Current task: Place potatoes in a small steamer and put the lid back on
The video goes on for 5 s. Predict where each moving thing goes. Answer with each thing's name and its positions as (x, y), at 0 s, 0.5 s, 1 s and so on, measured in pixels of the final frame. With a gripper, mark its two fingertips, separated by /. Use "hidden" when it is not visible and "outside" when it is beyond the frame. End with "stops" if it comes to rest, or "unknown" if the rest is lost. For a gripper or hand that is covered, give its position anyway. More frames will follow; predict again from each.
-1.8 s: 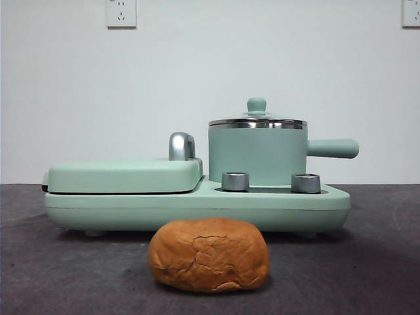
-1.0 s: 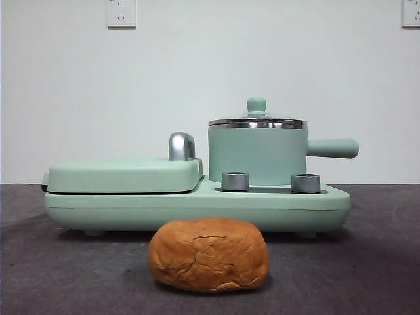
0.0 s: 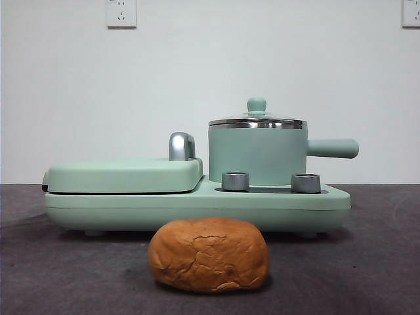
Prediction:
left gripper: outside outside (60, 33)/(65, 28) (65, 35)/(72, 30) (104, 32)/(118, 20) (150, 39)/(170, 23) (202, 62)/(224, 49) (237, 83)/(260, 74) (251, 102)/(271, 96) (254, 112)/(273, 107) (255, 114)/(274, 110)
right gripper: outside outside (399, 40)/(408, 43) (400, 49)/(415, 50) (397, 46)/(415, 49) (395, 44)/(415, 49) (395, 43)/(415, 49) (393, 40)/(413, 46) stops

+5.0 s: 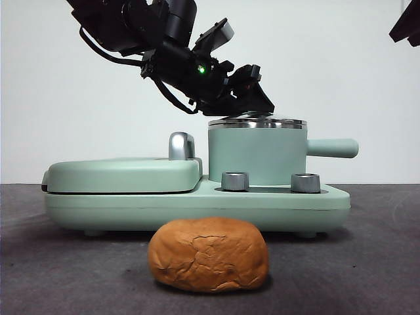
brown potato: (209, 255) (209, 255) (209, 255) (209, 255) (209, 255) (209, 255) (209, 255) (209, 255) (208, 255) (220, 217) (252, 114)
glass lid with green knob: (257, 116) (257, 116) (243, 95) (224, 70) (190, 44) (141, 49) (77, 35) (64, 20) stops
left gripper: (255, 114)/(274, 110) (262, 111)/(271, 108) (248, 86)/(258, 83) (230, 57)/(239, 53) (194, 23)/(203, 19) (149, 26)/(159, 22) (91, 12)/(100, 8) (78, 0)/(87, 0) stops
right gripper: (392, 39)/(413, 45) (392, 39)/(413, 45) (392, 39)/(413, 45) (393, 41)/(414, 47) (385, 49)/(405, 56) (347, 77)/(362, 84) (291, 126)/(304, 129) (230, 189)/(250, 182) (203, 245)/(233, 229) (218, 228)/(258, 208) (247, 111)/(293, 102)

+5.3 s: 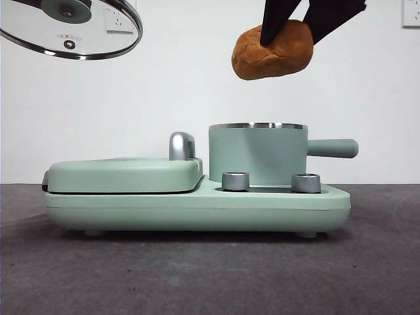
brown potato: (272, 51) (262, 74) (255, 115) hidden hidden hidden hidden hidden hidden hidden hidden
glass lid with green knob: (64, 20) (64, 20) (63, 20) (63, 20) (62, 23) (60, 26) (59, 28) (70, 29) (126, 24) (189, 49) (228, 73)
left gripper: (78, 0)/(87, 0) (78, 0)/(87, 0) (77, 0)/(87, 0) (77, 0)/(87, 0) (76, 0)/(85, 0) (75, 0)/(84, 0) (74, 2)/(83, 0) (85, 4)/(94, 0) (139, 1)/(148, 0) (198, 33)/(207, 30) (234, 62)/(243, 58)
right gripper: (264, 45)/(307, 45) (254, 72)/(285, 71) (248, 114)/(275, 112) (246, 138)/(269, 135) (242, 141)/(269, 139) outside outside outside outside outside outside

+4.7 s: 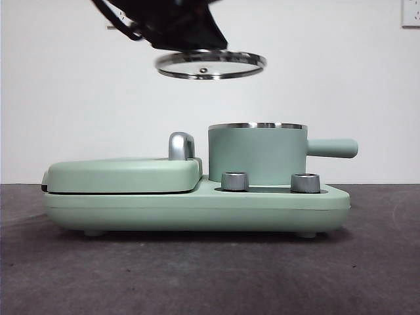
glass lid with green knob: (211, 62) (239, 80) (256, 99) (257, 112) (258, 115) stops
left gripper: (218, 49)/(227, 46) (244, 70)/(254, 66) (261, 91)/(270, 88) (262, 107)/(271, 105) (263, 112)/(273, 109) (254, 112)/(275, 112) (236, 96)/(263, 88) (201, 62)/(227, 43) (154, 40)/(180, 19) (99, 47)/(127, 22) (30, 71)/(64, 42)

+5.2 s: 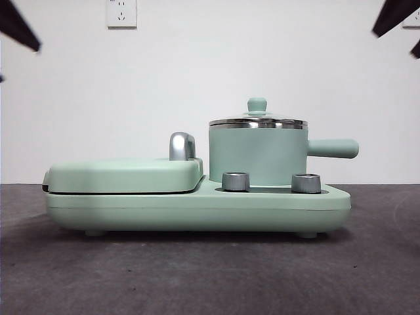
left gripper: (3, 79)/(39, 49) (1, 63)/(14, 34) (0, 45)/(3, 31) outside outside outside outside outside outside outside outside
right gripper: (375, 34)/(413, 56) (363, 52)/(388, 65) (361, 52)/(372, 58) (362, 51)/(368, 55) (362, 51)/(368, 55) (358, 46)/(364, 51) (357, 43)/(364, 47) outside outside outside outside

